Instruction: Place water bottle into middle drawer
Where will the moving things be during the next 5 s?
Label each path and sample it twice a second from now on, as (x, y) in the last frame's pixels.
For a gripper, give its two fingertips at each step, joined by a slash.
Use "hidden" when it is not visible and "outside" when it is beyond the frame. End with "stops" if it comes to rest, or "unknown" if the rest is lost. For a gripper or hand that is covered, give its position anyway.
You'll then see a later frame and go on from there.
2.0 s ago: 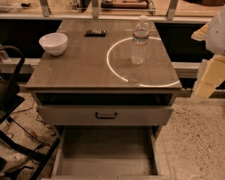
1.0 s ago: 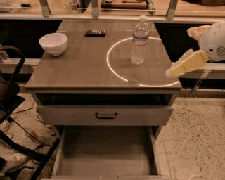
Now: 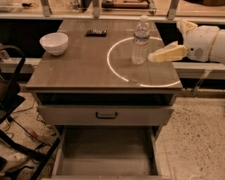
clear plastic water bottle: (140, 41) (140, 41) (140, 41) (140, 41) (140, 41) (141, 40) (140, 40) (142, 38) (143, 36) (162, 33) (190, 47)
robot gripper with yellow fingers: (149, 58)/(178, 22) (145, 55)/(175, 22) (138, 49)/(167, 22) (134, 46)/(163, 23) (130, 46)/(158, 27) (133, 42)/(146, 31) (133, 40)/(141, 32) (134, 38)/(142, 30) (135, 36)/(143, 28) (154, 35)/(162, 26) (180, 50)/(188, 38)

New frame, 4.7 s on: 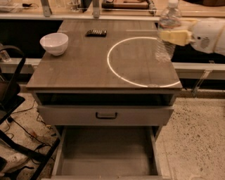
clear plastic water bottle: (168, 32) (194, 55) (205, 77) (204, 90) (200, 93) (183, 125) (161, 152) (156, 151) (139, 148) (121, 145) (110, 145)
robot gripper with yellow fingers: (160, 35)/(168, 25) (184, 58)/(192, 45) (197, 82)/(206, 67) (197, 95)/(206, 81) (194, 99)/(202, 85) (178, 132)/(186, 116) (156, 160)/(163, 142) (151, 159)/(157, 142) (134, 155)/(140, 139) (117, 152)/(122, 137) (105, 151)/(110, 136)

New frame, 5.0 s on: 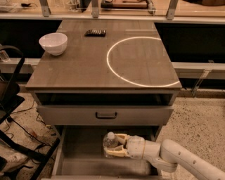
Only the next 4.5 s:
clear plastic water bottle: (110, 145) (100, 147) (94, 148) (91, 149) (91, 149) (91, 150) (92, 151) (93, 150) stops
robot gripper with yellow fingers: (105, 151)/(110, 136) (95, 153)/(98, 138) (89, 154)/(91, 139) (86, 156)/(88, 141) (86, 156)/(88, 141) (87, 156)/(89, 142) (88, 157)/(90, 143) (88, 161)/(93, 139) (89, 165)/(97, 135) (90, 168)/(99, 132)

